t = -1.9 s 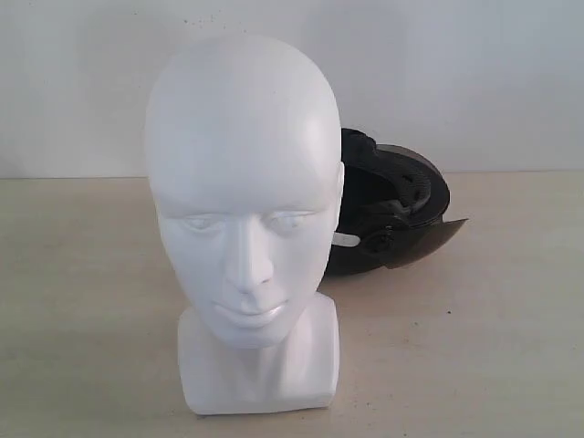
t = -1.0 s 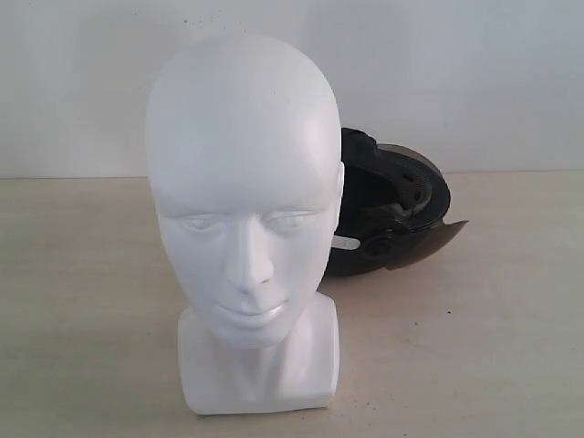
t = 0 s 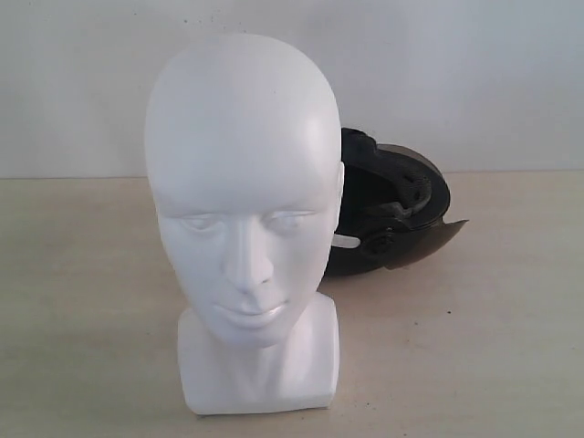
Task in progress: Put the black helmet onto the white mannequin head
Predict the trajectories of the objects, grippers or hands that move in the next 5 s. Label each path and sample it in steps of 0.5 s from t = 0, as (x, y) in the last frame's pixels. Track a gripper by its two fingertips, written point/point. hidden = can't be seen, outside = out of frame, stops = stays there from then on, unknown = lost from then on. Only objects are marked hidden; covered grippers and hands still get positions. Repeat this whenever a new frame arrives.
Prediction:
black helmet with tinted visor: (363, 203) (363, 203) (363, 203) (363, 203) (363, 203) (363, 203) (363, 203) (363, 203) (398, 199) (426, 211) (446, 230)
robot's right gripper: outside outside (456, 225)/(488, 174) (410, 245)/(428, 189) (404, 238)/(413, 184) (400, 248)/(403, 195) (386, 264)/(389, 215) (386, 259)/(387, 216) (384, 257)/(384, 233) (372, 251)/(381, 233) (386, 257)/(396, 240)

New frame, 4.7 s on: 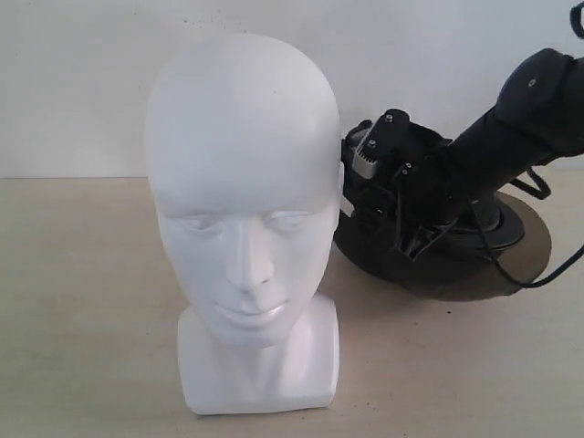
black helmet with tinted visor: (435, 217) (454, 239) (473, 261) (443, 296) (443, 268) (463, 166) (480, 148) (487, 100) (493, 77) (486, 54) (468, 25)
robot's right gripper: (372, 245)/(381, 228) (388, 261)/(400, 246) (399, 247)/(417, 235) (367, 241)/(389, 240) (380, 171)/(403, 182) (456, 50)/(468, 77) (482, 16)/(490, 48) outside outside outside outside

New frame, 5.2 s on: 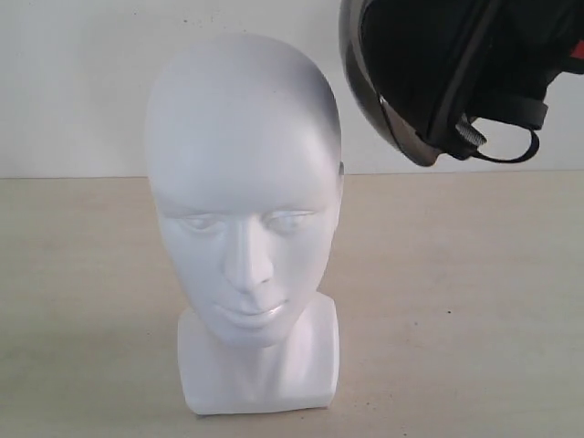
black helmet with tinted visor: (461, 14) (424, 0) (406, 0) (397, 0) (321, 0) (245, 0) (196, 0) (163, 0) (134, 0) (125, 0) (128, 0)

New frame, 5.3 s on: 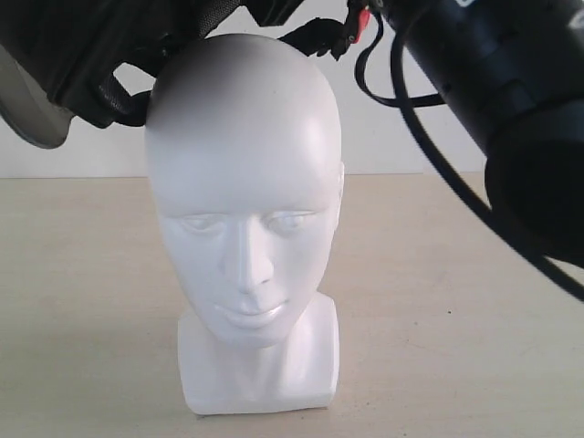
black helmet with tinted visor: (128, 0) (138, 2) (154, 13) (174, 32) (195, 47) (212, 61) (221, 79) (226, 96) (228, 113) (227, 130) (221, 133)
robot's right gripper: outside outside outside outside outside outside/(365, 16) outside/(364, 29) (405, 14)/(375, 75) (387, 59)/(365, 118) (384, 66)/(366, 124) (389, 121)/(391, 189)

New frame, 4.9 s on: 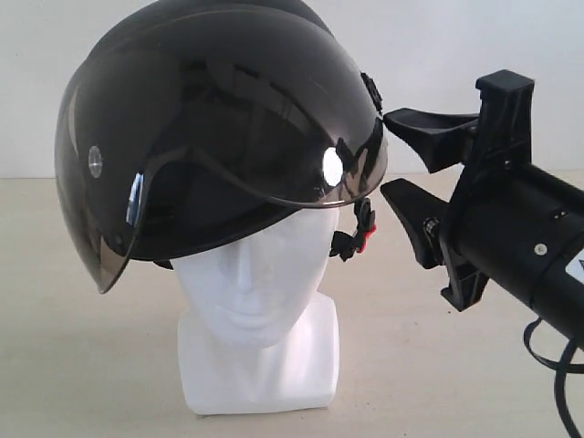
robot's right gripper: (385, 109)/(380, 179) (491, 69)/(499, 144) (509, 87)/(549, 83) outside outside outside (526, 100)/(557, 111) (540, 122)/(566, 139) (445, 215)/(473, 216) outside outside

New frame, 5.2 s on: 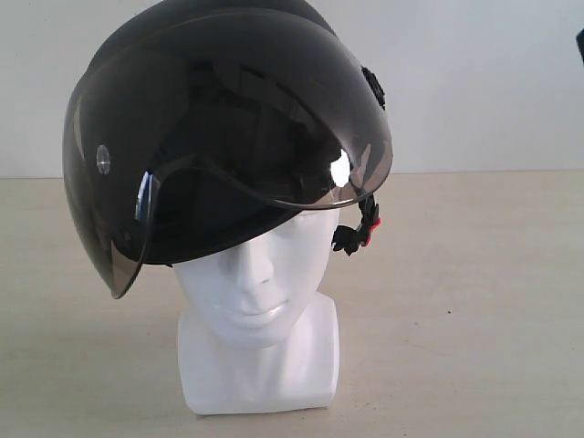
robot's left gripper: outside outside outside outside outside outside outside outside outside (58, 3)/outside (92, 13)/(99, 2)
robot's right gripper: (582, 34)/(582, 34) (515, 55)/(516, 55) (578, 67)/(579, 67) (473, 70)/(474, 71) (433, 3)/(433, 3) (430, 10)/(431, 10) (430, 7)/(431, 7) (432, 5)/(432, 5) outside outside (333, 33)/(333, 34)

